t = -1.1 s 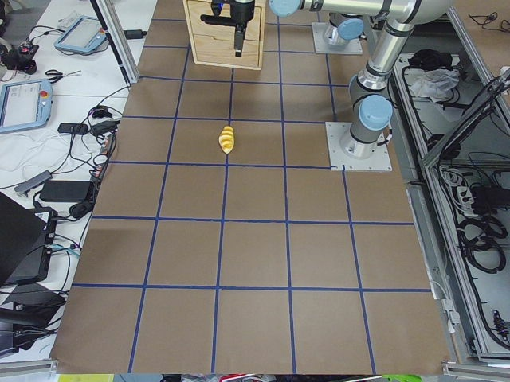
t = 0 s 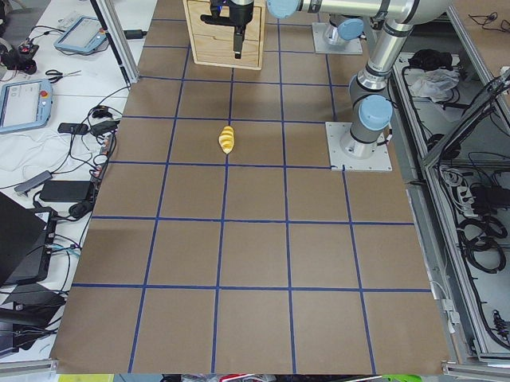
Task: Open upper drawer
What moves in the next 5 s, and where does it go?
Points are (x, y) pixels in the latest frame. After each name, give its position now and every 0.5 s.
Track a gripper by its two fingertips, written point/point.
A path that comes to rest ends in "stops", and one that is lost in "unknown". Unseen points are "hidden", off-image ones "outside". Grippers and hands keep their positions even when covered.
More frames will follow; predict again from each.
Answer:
black two-finger gripper: (237, 59)/(237, 56) (236, 59)/(236, 56) (234, 58)/(234, 56) (232, 52)/(232, 50) (229, 45)/(229, 42) (227, 38)/(227, 36) (226, 41)/(226, 38) (225, 43)/(225, 40) (225, 45)/(225, 42) (223, 47)/(223, 45) (221, 52)/(221, 50)

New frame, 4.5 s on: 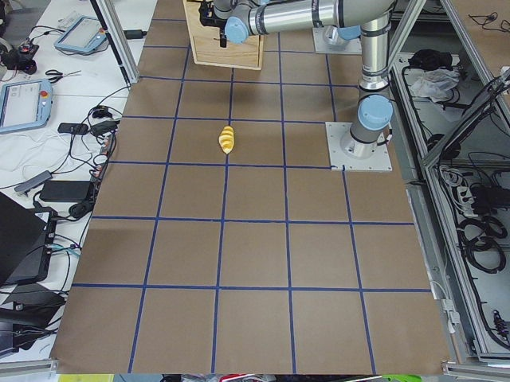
wooden drawer with black handle: (226, 8) (224, 13) (223, 17) (222, 22) (221, 27) (220, 30) stops
black two-finger gripper: (223, 47)/(223, 45) (221, 52)/(221, 50) (220, 57)/(220, 54) (218, 62)/(218, 59) (217, 67)/(217, 64) (216, 70)/(216, 68) (219, 69)/(219, 67) (229, 60)/(229, 57) (233, 61)/(233, 58) (237, 62)/(237, 59) (239, 62)/(239, 60)

